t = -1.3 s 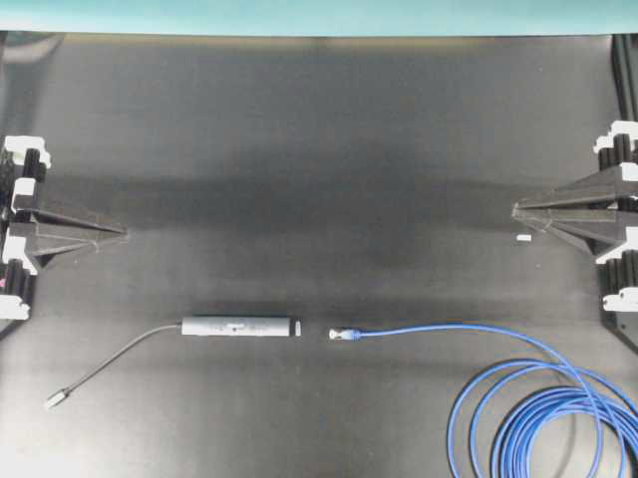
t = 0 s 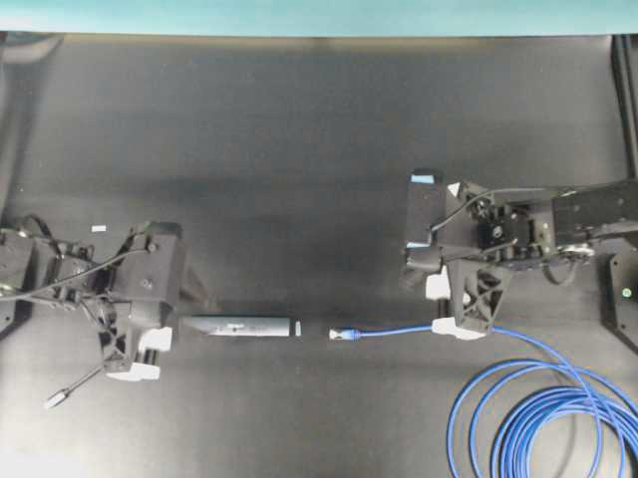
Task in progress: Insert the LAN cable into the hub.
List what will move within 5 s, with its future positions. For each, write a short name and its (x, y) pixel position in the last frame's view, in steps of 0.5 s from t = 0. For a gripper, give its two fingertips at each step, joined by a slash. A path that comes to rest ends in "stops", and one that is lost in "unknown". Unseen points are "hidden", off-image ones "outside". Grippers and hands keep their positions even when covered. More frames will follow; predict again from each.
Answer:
silver USB hub: (236, 327) (236, 327) (236, 327) (236, 327) (237, 326) (237, 326) (240, 323) (247, 317) (249, 316) stops
robot's left gripper: (235, 303)/(230, 335) (241, 300)/(234, 356) (250, 297)/(245, 349) (250, 311)/(248, 333) (261, 308)/(259, 330) (260, 310)/(259, 333) (261, 310)/(259, 334) (276, 301)/(274, 325) (279, 301)/(276, 325) (276, 308)/(274, 332) (280, 307)/(277, 332)
robot's right gripper: (395, 282)/(396, 260) (386, 333)/(383, 268) (378, 343)/(377, 277) (375, 344)/(377, 281) (352, 354)/(354, 298) (342, 352)/(343, 305) (343, 335)/(343, 320) (331, 332)/(332, 316) (320, 333)/(321, 317) (319, 334)/(320, 318) (315, 335)/(316, 318)

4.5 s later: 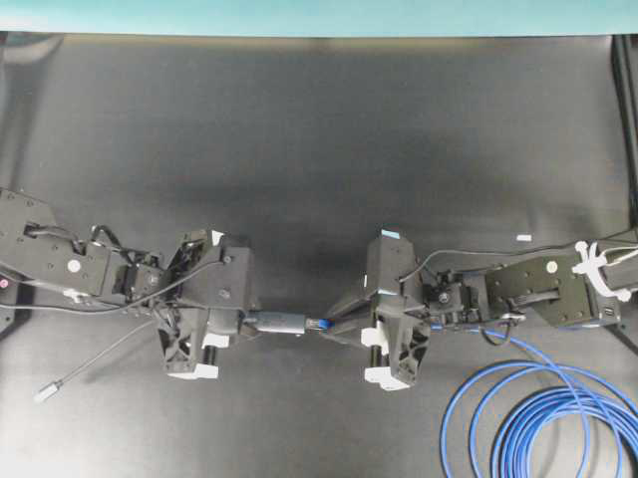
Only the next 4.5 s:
robot's left gripper: (276, 308)/(274, 332) (281, 308)/(278, 332) (289, 309)/(285, 334) (299, 304)/(296, 329) (296, 303)/(293, 328) (276, 312)/(273, 336) (274, 310)/(270, 334) (282, 301)/(280, 325) (286, 294)/(282, 339) (258, 293)/(250, 347)
robot's right gripper: (318, 334)/(319, 317) (316, 335)/(317, 319) (316, 335)/(317, 318) (313, 333)/(314, 317) (312, 331)/(313, 314) (321, 351)/(326, 301) (337, 355)/(342, 295) (343, 355)/(348, 295) (346, 355)/(350, 295) (358, 354)/(363, 295)

